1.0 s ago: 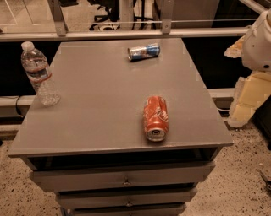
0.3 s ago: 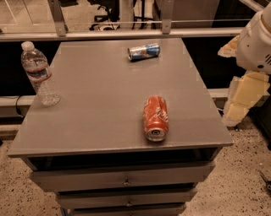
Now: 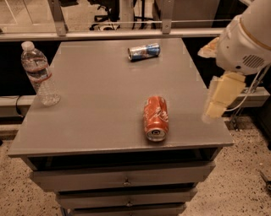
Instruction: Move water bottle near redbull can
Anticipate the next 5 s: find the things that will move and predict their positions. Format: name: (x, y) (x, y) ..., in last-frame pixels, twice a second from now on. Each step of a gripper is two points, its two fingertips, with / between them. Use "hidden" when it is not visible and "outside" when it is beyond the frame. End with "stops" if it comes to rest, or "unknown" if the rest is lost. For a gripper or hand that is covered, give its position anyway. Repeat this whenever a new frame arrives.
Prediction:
clear plastic water bottle: (41, 75) (41, 75) (41, 75) (41, 75) (41, 75) (41, 75) (41, 75) (41, 75) (41, 75) (41, 73) (52, 65)
robot gripper: (207, 120)/(199, 53) (169, 115)/(164, 51) (126, 112)/(125, 46) (119, 111)/(120, 46) (98, 108)/(106, 47) (78, 105)/(89, 49) (57, 102)/(72, 51) (38, 99)/(57, 53) (23, 95)/(43, 55) (22, 79)/(38, 58) (34, 68)/(49, 51)

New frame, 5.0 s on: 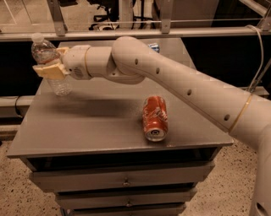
clear plastic water bottle: (52, 65) (70, 56) (85, 49) (118, 35) (147, 24) (159, 23) (167, 25) (170, 28) (169, 32) (168, 35) (169, 36)
robot gripper: (34, 68)/(49, 51) (54, 60)/(69, 43) (70, 53)/(84, 35) (103, 38)/(118, 22) (133, 27)/(149, 13) (146, 24)/(162, 13) (154, 25)/(170, 15) (158, 27)/(173, 18) (158, 31)/(172, 23) (157, 34)/(171, 25) (155, 37)/(174, 26)

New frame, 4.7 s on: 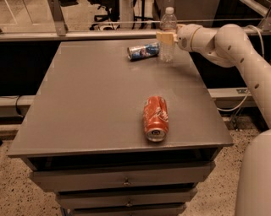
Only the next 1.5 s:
robot gripper: (157, 35)/(171, 26) (154, 38)/(175, 25) (152, 42)/(181, 24) (152, 44)/(185, 23)

